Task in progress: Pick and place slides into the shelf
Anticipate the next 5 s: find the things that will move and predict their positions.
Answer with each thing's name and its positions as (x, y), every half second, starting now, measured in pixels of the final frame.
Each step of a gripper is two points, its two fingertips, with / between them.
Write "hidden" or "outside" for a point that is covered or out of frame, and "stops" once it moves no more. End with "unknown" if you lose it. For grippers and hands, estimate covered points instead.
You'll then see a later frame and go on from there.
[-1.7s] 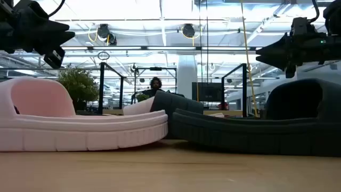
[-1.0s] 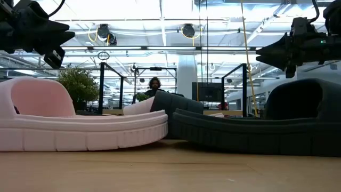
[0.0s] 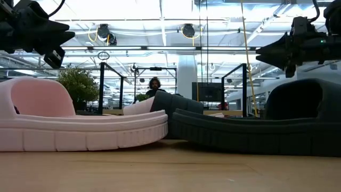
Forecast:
robot's left gripper: (73, 34)/(69, 28) (73, 34)/(69, 28) (73, 30)/(69, 23) outside (73, 3)/outside (75, 18)/(72, 11) (76, 19)/(72, 12) (76, 19)/(72, 12) (76, 20)/(73, 13) (76, 23)/(73, 15) (77, 25)/(74, 18)
robot's right gripper: (255, 57)/(255, 62) (256, 44)/(256, 52) (276, 1)/(271, 11) outside outside outside (171, 46)/(166, 43) (168, 92)/(162, 86) (162, 94)/(157, 88) (159, 102)/(154, 96) (154, 105)/(154, 103)

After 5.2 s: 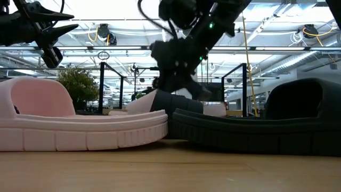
pink slide sandal: (166, 107) (175, 69) (190, 61) (187, 57) (185, 54) (182, 50) (182, 54) (182, 58) (193, 63) (205, 68) (215, 86)
robot's right gripper: (155, 96)/(155, 95) (160, 44)/(160, 44) (187, 51)/(187, 51) (181, 26)/(181, 26) (176, 34)/(176, 34) (190, 50)/(190, 50) (175, 47)/(175, 47) (181, 56)/(181, 56) (204, 64)/(204, 64) (211, 65)/(211, 65) (218, 81)/(218, 81)

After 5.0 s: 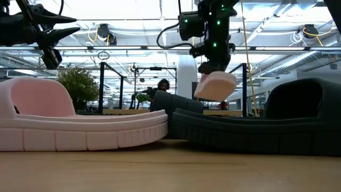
pink slide sandal: (215, 86) (217, 91) (217, 92) (221, 97) (224, 101) stops
robot's right gripper: (218, 81)/(218, 81) (218, 85)/(218, 84) (219, 85)/(219, 85) (224, 92)/(224, 91) (224, 94)/(224, 94) (223, 94)/(223, 94) (220, 95)/(221, 93) (219, 98)/(221, 93) (220, 98)/(222, 92) (218, 86)/(220, 81) (172, 2)/(170, 11)

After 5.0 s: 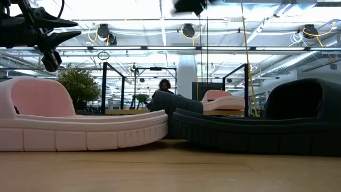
robot's left gripper: (80, 32)/(78, 25) (70, 9)/(66, 2) outside outside outside outside outside outside outside outside outside
robot's right gripper: (172, 2)/(170, 11) outside outside (120, 25)/(120, 28) (114, 17)/(115, 22) (71, 13)/(77, 20) (49, 54)/(61, 56) (65, 73)/(73, 71) (66, 85)/(74, 81) (55, 90)/(64, 86) (51, 83)/(60, 80)

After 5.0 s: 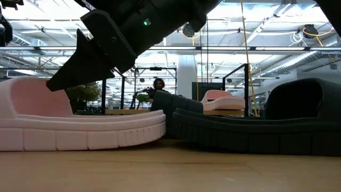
pink slide sandal: (66, 120) (66, 120) (65, 100) (64, 83) (77, 29) (100, 31) (123, 39) (147, 34) (170, 54) (179, 71) (181, 75)
robot's right gripper: (51, 83)/(60, 80) (50, 113)/(58, 106) (40, 89)/(43, 88) (49, 67)/(49, 67) (81, 18)/(81, 18) (102, 23)/(102, 23) (127, 30)/(127, 30) (158, 19)/(158, 19) (180, 59)/(180, 59) (190, 67)/(190, 67) (193, 70)/(193, 70)

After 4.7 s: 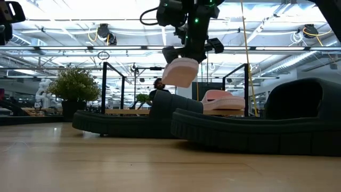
pink slide sandal: (180, 73) (182, 77) (184, 82) (189, 90) (192, 98) (191, 98) (193, 100) (195, 101) (196, 102) (194, 102) (192, 102)
robot's right gripper: (190, 69)/(190, 69) (195, 71)/(195, 71) (195, 77)/(195, 77) (197, 81)/(197, 81) (203, 94)/(203, 94) (200, 93)/(200, 93) (201, 94)/(201, 94) (205, 99)/(205, 98) (201, 100)/(203, 99) (198, 99)/(200, 98) (193, 101)/(200, 99)

